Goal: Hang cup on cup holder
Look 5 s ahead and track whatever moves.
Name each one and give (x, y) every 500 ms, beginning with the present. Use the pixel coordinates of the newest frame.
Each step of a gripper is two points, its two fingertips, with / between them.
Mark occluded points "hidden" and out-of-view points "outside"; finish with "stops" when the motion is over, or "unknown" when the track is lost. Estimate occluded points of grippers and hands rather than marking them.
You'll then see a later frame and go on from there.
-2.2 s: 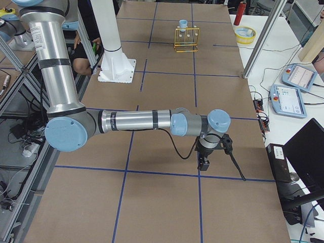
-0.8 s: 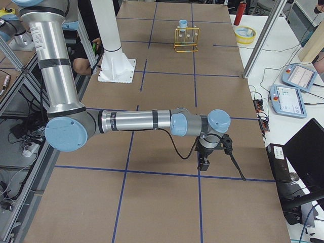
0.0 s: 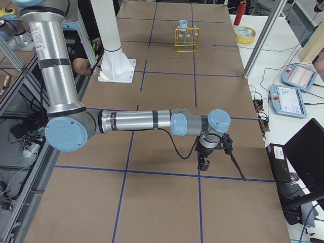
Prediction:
robot's left gripper: outside outside/(183, 2) outside/(181, 5) outside/(178, 8) (175, 8)/(173, 15) (173, 15)/(172, 21) (171, 23)/(170, 28) (173, 23)/(172, 29) (176, 24)/(175, 29) (178, 25)/(178, 29) (179, 25)/(179, 30)

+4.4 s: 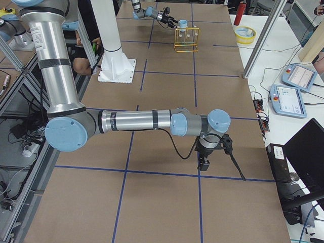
light blue cup: (183, 25) (183, 25) (183, 25) (184, 25) (184, 24) (185, 23) (184, 18) (183, 13) (182, 13) (180, 13) (178, 14)
robot's left gripper: (177, 25)/(177, 30) (179, 25)/(179, 30) (180, 25)/(181, 30) (182, 26)/(183, 31) (183, 26)/(184, 31) (185, 25)/(185, 29) (186, 18)/(185, 24) (185, 13)/(183, 20) (183, 12)/(182, 19) (180, 9)/(180, 17) (178, 10)/(178, 15)

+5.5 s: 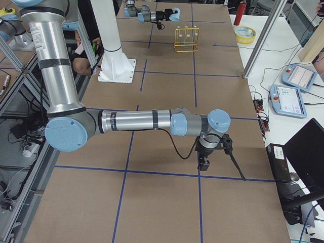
light blue cup: (175, 15) (175, 16) (175, 17) (175, 18) (176, 19) (176, 19) (177, 20) (177, 22) (178, 22) (178, 25) (178, 28)
robot's left gripper: (176, 15)/(176, 18) (176, 18)/(176, 20) (176, 19)/(176, 20) (177, 19)/(177, 20) (177, 20)/(177, 20) (178, 20)/(177, 20) (179, 21)/(178, 21) (179, 23)/(178, 23) stops

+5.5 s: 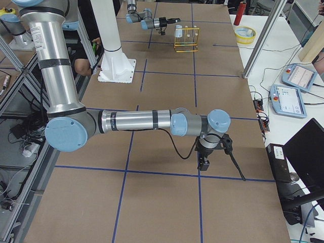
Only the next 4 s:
robot's left gripper: (180, 15)/(179, 16) (182, 6)/(180, 14) (184, 9)/(180, 19) (190, 10)/(185, 17) (189, 9)/(187, 13) (190, 8)/(190, 11) (189, 7)/(190, 9) (188, 4)/(187, 8) (187, 3)/(186, 6)

